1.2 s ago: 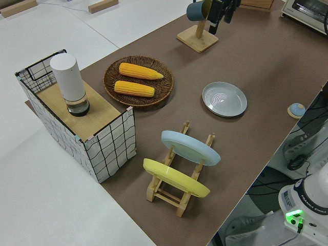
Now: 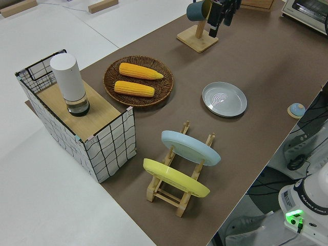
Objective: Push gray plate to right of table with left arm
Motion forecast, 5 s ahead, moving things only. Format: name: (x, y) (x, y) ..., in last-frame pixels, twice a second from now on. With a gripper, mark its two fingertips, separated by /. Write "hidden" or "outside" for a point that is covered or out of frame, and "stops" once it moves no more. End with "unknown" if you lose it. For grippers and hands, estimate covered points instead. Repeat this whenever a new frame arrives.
gray plate: (224, 99) (224, 99) (224, 99) (224, 99) (224, 99) (224, 99) (224, 99) (224, 100) (226, 97) (232, 90) (238, 84)
robot gripper: (212, 36)/(227, 25) (219, 60)/(234, 47) (220, 81)/(234, 66) (217, 98)/(230, 83) (214, 116)/(227, 101) (214, 120)/(227, 105) (215, 118)/(225, 106) (215, 116)/(221, 110) (219, 112)/(221, 109) (226, 105)/(229, 102) (233, 99)/(236, 95)

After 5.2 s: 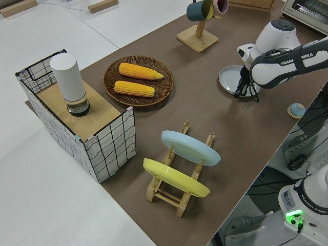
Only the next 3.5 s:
gray plate: (240, 81) (246, 73) (253, 66) (259, 59) stops
robot gripper: (236, 96)/(239, 93) (245, 89)/(249, 84) (253, 83)/(259, 74) (261, 76)/(268, 65) (259, 73)/(267, 62) (256, 69)/(265, 58) (240, 62)/(251, 51) (223, 55)/(237, 44)

